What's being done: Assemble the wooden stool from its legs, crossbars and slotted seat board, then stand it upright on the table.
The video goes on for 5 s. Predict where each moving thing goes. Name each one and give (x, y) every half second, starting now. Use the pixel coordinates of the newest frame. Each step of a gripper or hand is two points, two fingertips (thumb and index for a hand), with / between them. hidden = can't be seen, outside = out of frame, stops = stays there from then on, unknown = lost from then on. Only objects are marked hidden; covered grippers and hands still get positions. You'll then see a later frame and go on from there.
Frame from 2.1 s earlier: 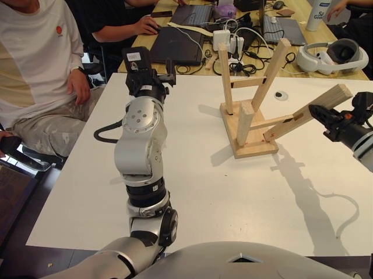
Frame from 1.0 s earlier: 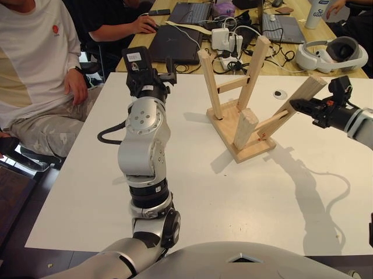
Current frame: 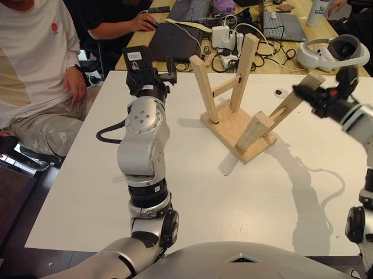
wooden stool: (247, 106) (248, 106) (247, 105) (240, 107) (234, 108) (232, 109) (227, 109) (223, 112) (220, 114) (200, 137) (171, 175)
left gripper: (135, 58)/(170, 56) (138, 56)/(173, 55) (137, 52)/(173, 52) (142, 90)/(174, 89) (143, 119)/(172, 118) (132, 122)/(161, 121) (139, 119)/(166, 114) (150, 114)/(175, 115) (124, 136)/(151, 130) (136, 139)/(162, 138) (165, 127)/(189, 132)
right gripper: (293, 87)/(301, 84) (290, 22)/(300, 17) (243, 92)/(252, 87) (262, 89)/(272, 87) (282, 91)/(290, 91) (306, 110)/(308, 105) (263, 105)/(267, 102) (262, 108)/(267, 106) (293, 123)/(299, 121) (283, 129)/(288, 125) (262, 123)/(267, 116)

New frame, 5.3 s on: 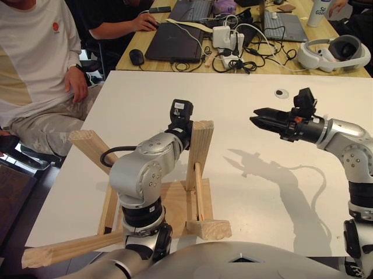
wooden stool: (153, 198) (154, 196) (154, 196) (156, 193) (161, 176) (178, 145) (197, 123) (210, 119) (233, 117) (256, 115) (256, 115)
left gripper: (182, 120)/(205, 129) (182, 84)/(213, 87) (122, 37)/(163, 36) (131, 37)/(171, 35) (133, 33)/(174, 33) (135, 28)/(177, 27) (122, 10)/(168, 10) (98, 14)/(144, 8) (82, 31)/(126, 19) (78, 36)/(121, 24) (69, 49)/(111, 36)
right gripper: (250, 119)/(254, 111) (230, 67)/(234, 59) (218, 122)/(220, 109) (205, 143)/(211, 122) (210, 129)/(217, 116) (225, 110)/(233, 100) (245, 101)/(254, 91) (262, 97)/(272, 88) (276, 70)/(284, 62) (305, 14)/(313, 11) (322, 77)/(327, 64)
hand of person in white shirt (image left) on the left: (10, 133)/(3, 155) (10, 132)/(4, 154) (10, 132)/(4, 154) (10, 132)/(4, 154) (10, 132)/(4, 154) (26, 96)/(25, 110) (19, 68)/(26, 78) (13, 99)/(13, 115) (18, 133)/(10, 153) stops
hand of person in white shirt (image right, with watch) on the right: (67, 91)/(75, 103) (68, 90)/(75, 102) (68, 90)/(75, 102) (68, 90)/(75, 102) (68, 90)/(75, 102) (70, 76)/(77, 84) (63, 52)/(70, 56) (67, 58)/(74, 65) (77, 74)/(85, 86) stops

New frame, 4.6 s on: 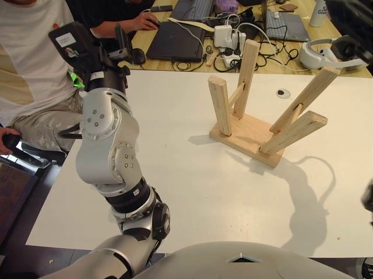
wooden stool: (256, 115) (256, 114) (256, 113) (258, 107) (262, 102) (285, 109) (288, 109) (291, 109) (287, 104) (281, 95) (277, 82)
left gripper: (75, 36)/(118, 24) (70, 49)/(112, 36) (76, 52)/(116, 38) (80, 53)/(119, 38) (81, 49)/(123, 37) (84, 45)/(125, 32) (83, 48)/(122, 35) (82, 51)/(120, 38) (89, 49)/(128, 36) (87, 46)/(127, 34) (85, 45)/(125, 33)
right gripper: (321, 0)/(329, 0) (318, 83)/(324, 71) (302, 106)/(313, 97) (294, 111)/(307, 106) (305, 94)/(315, 93) (315, 113)/(324, 111) (305, 128)/(317, 112) (295, 140)/(308, 113) (276, 119)/(287, 96) (265, 97)/(293, 83) (267, 81)/(292, 75)

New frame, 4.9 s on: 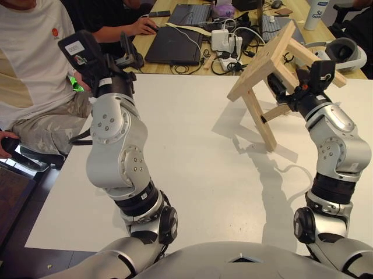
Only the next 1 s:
left gripper: (83, 44)/(124, 32) (89, 48)/(128, 36) (140, 97)/(171, 92)
right gripper: (270, 74)/(297, 67) (259, 99)/(276, 94) (266, 111)/(286, 109)
hand of person in white shirt (image right, with watch) on the right: (78, 77)/(90, 91) (78, 75)/(91, 89) (92, 76)/(99, 86)

